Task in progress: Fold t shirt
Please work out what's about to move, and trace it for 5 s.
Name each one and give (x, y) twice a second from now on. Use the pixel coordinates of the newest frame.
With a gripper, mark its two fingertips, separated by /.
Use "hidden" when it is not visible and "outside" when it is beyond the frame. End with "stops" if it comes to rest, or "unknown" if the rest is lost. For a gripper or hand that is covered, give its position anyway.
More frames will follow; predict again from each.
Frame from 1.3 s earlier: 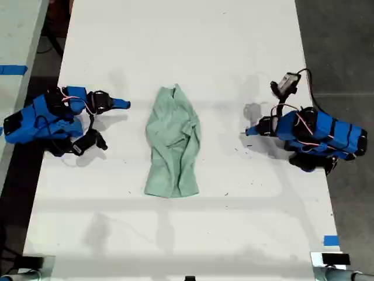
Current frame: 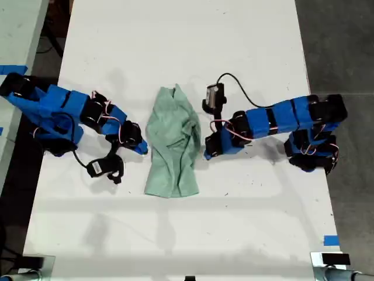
green cloth t-shirt: (173, 145) (173, 145) (173, 145) (175, 146) (175, 146) (175, 146) (176, 146) (178, 143) (180, 136) (181, 136) (183, 135)
robot's left gripper: (151, 150)/(151, 150) (156, 180)/(163, 181) (162, 186)/(168, 188) (165, 187)/(165, 187) (165, 187)/(165, 187) (165, 187)/(165, 187) (164, 195)/(164, 195) (162, 132)/(162, 132) (165, 120)/(171, 121) (154, 99)/(160, 97) (135, 115)/(135, 115)
robot's right gripper: (209, 153)/(209, 153) (192, 167)/(191, 167) (191, 175)/(179, 180) (197, 178)/(184, 183) (200, 177)/(187, 182) (202, 178)/(193, 182) (189, 183)/(188, 184) (188, 131)/(187, 131) (195, 118)/(191, 120) (222, 106)/(210, 108) (247, 141)/(246, 141)

